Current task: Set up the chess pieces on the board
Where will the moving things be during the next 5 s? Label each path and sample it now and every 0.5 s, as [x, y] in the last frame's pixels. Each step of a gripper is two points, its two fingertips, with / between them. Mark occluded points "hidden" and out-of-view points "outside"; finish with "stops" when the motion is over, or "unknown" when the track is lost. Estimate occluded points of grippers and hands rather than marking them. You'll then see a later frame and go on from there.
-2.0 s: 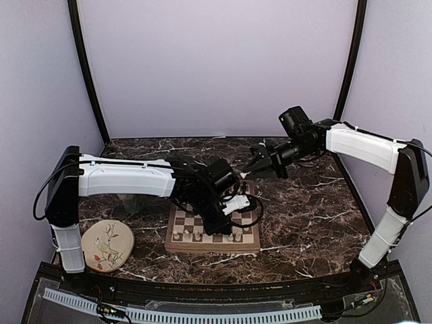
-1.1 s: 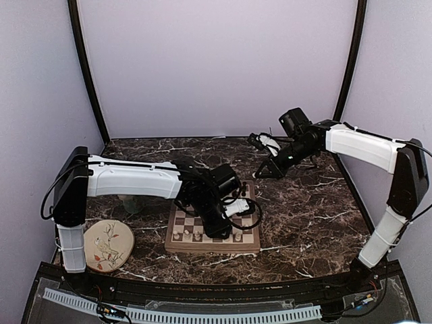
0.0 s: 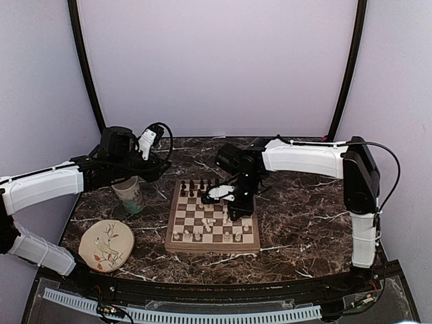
robot's left gripper: [160, 157]/[170, 164] [161, 156]/[171, 162] [162, 156]/[172, 162] [163, 156]/[173, 163] [164, 157]/[174, 164] [164, 158]/[174, 164] [174, 173]/[182, 179] [196, 190]/[203, 197] [202, 193]/[209, 199] [200, 199]/[206, 204] [203, 199]/[208, 203]
robot's right gripper: [233, 219]/[233, 217] [237, 227]/[237, 225] [238, 229]/[238, 227] [238, 230]/[238, 225] [238, 231]/[238, 225] [236, 226]/[236, 218] [258, 195]/[259, 188] [290, 196]/[293, 190] [293, 188]/[296, 181] stops

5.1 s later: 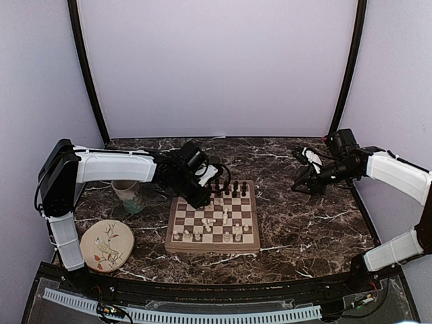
white chess king: hidden hidden hidden hidden hidden [211, 223] [211, 229] [215, 234] stops
robot's left gripper: [205, 200]/[209, 204] [205, 200]/[210, 205] [206, 198]/[211, 203] [206, 199]/[210, 202] [202, 195]/[205, 198] [210, 218]/[212, 221] [211, 222]/[213, 226] [214, 231]/[216, 235] [217, 231]/[218, 235] [216, 229]/[219, 237] [216, 214]/[221, 225]

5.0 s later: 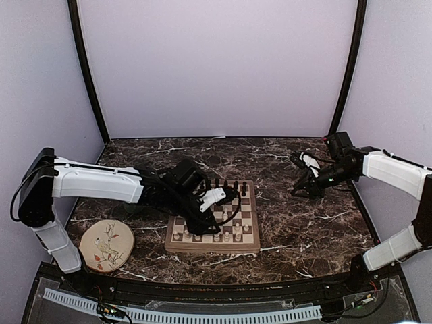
white chess rook: [225, 215] [225, 215] [225, 215] [225, 215] [225, 215] [225, 215] [226, 216] [226, 217] [226, 217] [231, 202] [238, 185]
white chess pawn: [225, 221] [225, 221] [225, 221] [225, 221] [225, 221] [225, 221] [224, 221] [222, 221] [221, 219] [225, 202] [232, 183]
robot's left gripper: [214, 220]/[219, 231] [203, 162]/[213, 171] [158, 143]/[172, 146] [158, 143]/[172, 145] [160, 143]/[173, 146] [160, 144]/[174, 146] [161, 144]/[174, 147] [163, 145]/[176, 147] [164, 147]/[177, 149] [171, 147]/[182, 148] [200, 173]/[207, 173]
robot's right gripper: [292, 193]/[295, 187] [269, 175]/[271, 169] [229, 191]/[231, 185] [218, 197]/[220, 189] [231, 210]/[229, 201] [229, 215]/[225, 205] [231, 221]/[226, 211] [232, 219]/[229, 213] [232, 218]/[231, 213] [237, 205]/[237, 202] [243, 193]/[243, 190]

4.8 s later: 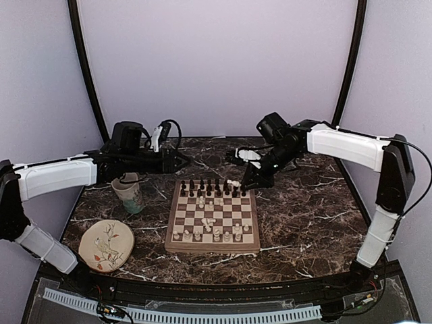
white chess rook: [238, 184] [240, 188] [242, 190] [242, 190] [249, 186] [259, 182] stops
white chess pawn: [231, 182] [234, 184] [237, 188] [237, 188] [223, 194] hidden hidden hidden hidden hidden [227, 229]
robot's left gripper: [182, 162]/[191, 161] [221, 185]/[228, 185] [232, 185]/[237, 185] [235, 187]/[236, 187] [219, 190]/[221, 191] [230, 209]/[232, 212] [230, 218]/[231, 221] [228, 223]/[230, 226] [230, 226]/[231, 229] [228, 226]/[229, 229] [228, 223]/[231, 230]
robot's right gripper: [242, 189]/[242, 186] [244, 193]/[244, 190] [246, 195]/[246, 191] [246, 195]/[246, 191] [252, 191]/[252, 187] [260, 186]/[261, 184] stops

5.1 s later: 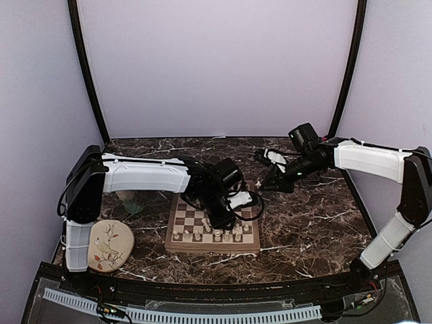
white chess rook: [259, 184] [252, 185] [238, 187] hidden hidden hidden hidden [232, 191] [234, 173] [229, 165] hidden
robot's left gripper: [228, 221]/[231, 229] [222, 198]/[226, 209] [223, 190]/[224, 207] [230, 197]/[229, 213] [230, 201]/[229, 212] [231, 203]/[230, 213] [231, 206]/[230, 213] [229, 188]/[231, 194] [228, 173]/[231, 175] [224, 167]/[227, 169] [223, 166]/[226, 168]
robot's right gripper: [262, 188]/[263, 185] [260, 183]/[260, 180] [238, 198]/[238, 195] [234, 210]/[233, 207] [234, 212]/[233, 210] [234, 212]/[233, 210] [234, 213]/[233, 211] [245, 187]/[244, 177] [246, 150]/[250, 143] [232, 160]/[233, 159] [225, 165]/[225, 165]

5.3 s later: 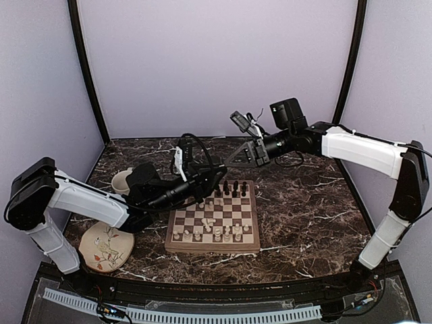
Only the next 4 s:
white chess rook: hidden [238, 182] hidden hidden hidden hidden hidden hidden [249, 237]
robot's left gripper: [221, 166]/[226, 169] [188, 148]/[203, 158] [163, 143]/[181, 152] [165, 145]/[182, 154] [166, 146]/[182, 155] [168, 146]/[183, 156] [174, 157]/[187, 165] [185, 192]/[193, 197] [195, 192]/[204, 197]
robot's right gripper: [225, 164]/[225, 164] [239, 176]/[239, 175] [244, 237]/[244, 234] [251, 239]/[251, 236] [248, 238]/[248, 235] [247, 239]/[246, 231] [258, 211]/[258, 200] [273, 198]/[276, 189] [275, 196]/[278, 188]

